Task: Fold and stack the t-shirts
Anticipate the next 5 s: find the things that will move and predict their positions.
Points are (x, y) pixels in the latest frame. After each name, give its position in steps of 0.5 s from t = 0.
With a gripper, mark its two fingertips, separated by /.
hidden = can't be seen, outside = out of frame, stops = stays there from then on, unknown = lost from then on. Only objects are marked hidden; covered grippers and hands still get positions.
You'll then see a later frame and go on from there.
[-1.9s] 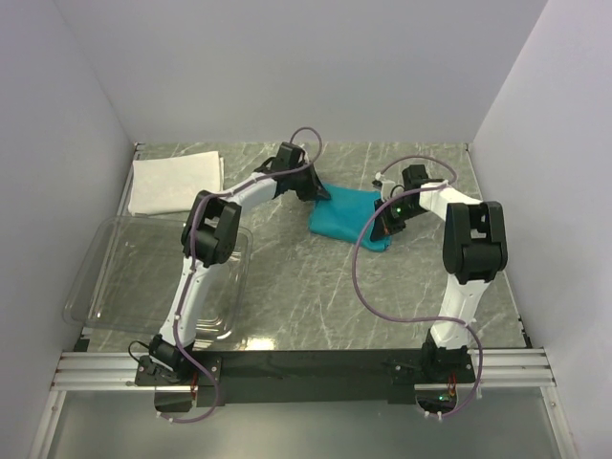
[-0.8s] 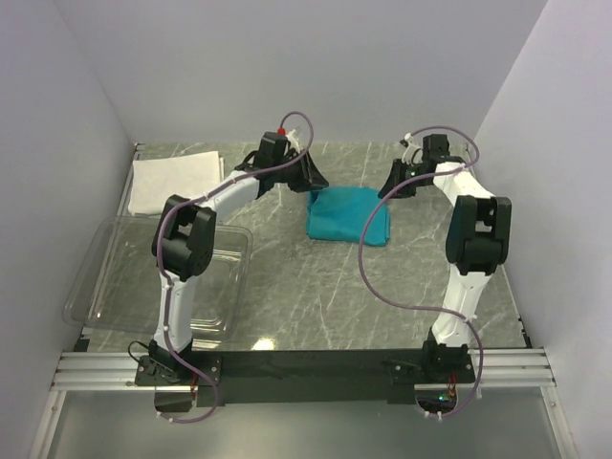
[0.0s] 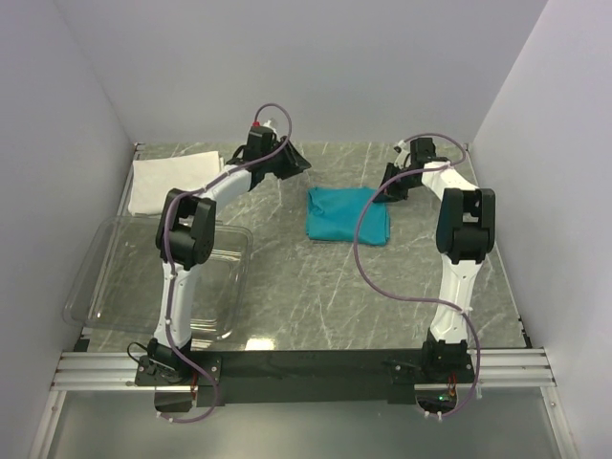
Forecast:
folded teal t-shirt: (348, 214) (348, 214) (348, 214) (348, 214) (348, 214) (347, 214) (347, 213) (347, 213) (350, 214) (357, 215) (364, 216)
robot's left gripper: (303, 171)/(310, 166) (304, 193)/(311, 189) (312, 199)/(320, 195) (315, 191)/(321, 188) (314, 187)/(320, 183) (297, 181)/(307, 176) (303, 208)/(317, 203) (302, 219)/(319, 214) (308, 215)/(332, 208) (325, 220)/(338, 215) (331, 221)/(338, 219)
robot's right gripper: (374, 200)/(374, 201) (374, 197)/(375, 197) (375, 197)/(377, 198) (376, 197)/(378, 198) (377, 197)/(379, 198) (378, 197)/(383, 198) (382, 208)/(392, 206) (381, 231)/(391, 227) (383, 233)/(393, 230) (386, 231)/(397, 228) (393, 221)/(407, 224)

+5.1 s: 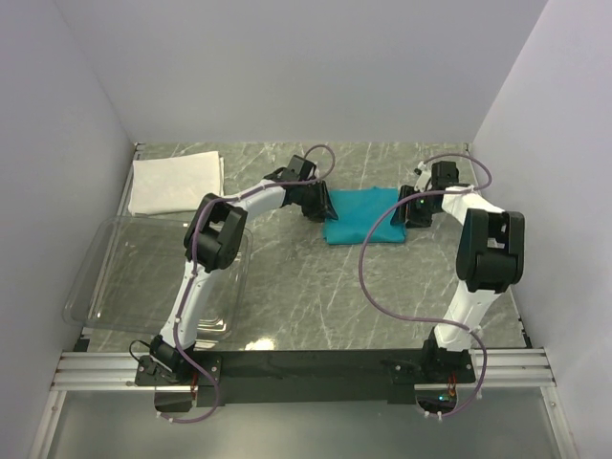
folded teal t-shirt: (364, 216) (365, 216) (365, 216) (362, 215) (353, 202) (327, 195) (307, 185) (265, 175) (221, 166) (192, 162) (185, 169)
robot's left gripper: (332, 221)/(337, 219) (335, 222)/(336, 222) (335, 222)/(337, 222) (336, 222)/(338, 221) (326, 199)/(328, 198) (312, 195)/(313, 194) (284, 180)/(285, 180) (248, 167)/(249, 166) (197, 162)/(198, 161) (165, 164)/(167, 163) (159, 167)/(160, 166)
robot's right gripper: (392, 222)/(406, 226) (391, 219)/(405, 223) (387, 215)/(396, 218) (383, 216)/(383, 216) (378, 202)/(378, 202) (348, 191)/(348, 191) (325, 179)/(325, 179) (287, 170)/(287, 170) (236, 163)/(236, 163) (213, 159)/(213, 159) (208, 166)/(214, 168)

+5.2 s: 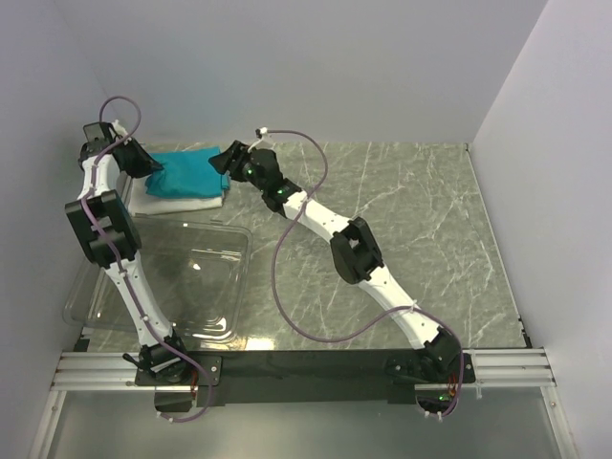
robot's left gripper: (160, 168)/(161, 167) (156, 171)/(157, 170) (143, 178)/(156, 167) (134, 158)/(134, 158) (160, 177)/(160, 177) (159, 174)/(163, 170) (123, 167)/(150, 151) (180, 202)/(186, 198) (188, 171)/(188, 171) (195, 193)/(195, 193) (174, 168)/(176, 166)
robot's right gripper: (210, 161)/(224, 166) (227, 169)/(243, 173) (230, 166)/(248, 169) (254, 165)/(266, 159) (290, 189)/(299, 183) (313, 200)/(321, 192) (374, 211)/(393, 198) (390, 237)/(413, 229) stops

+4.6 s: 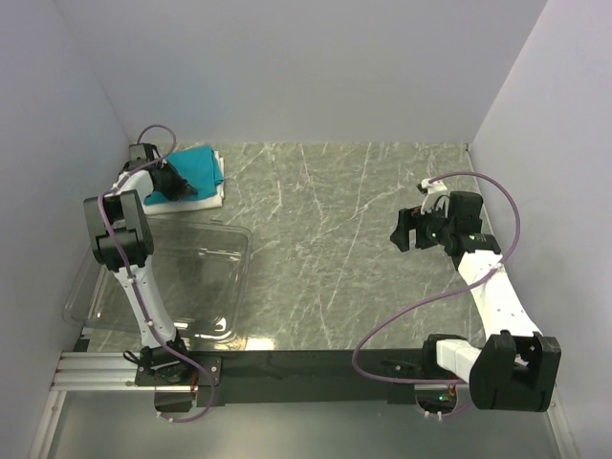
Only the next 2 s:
robot's left gripper: (196, 191)/(196, 191) (159, 167)/(160, 165) (157, 184)/(157, 184) (147, 168)/(154, 157) (161, 173)/(188, 164)
robot's right gripper: (392, 237)/(415, 230) (391, 236)/(415, 230) (392, 237)/(415, 230) (393, 232)/(417, 225) (405, 220)/(433, 218)

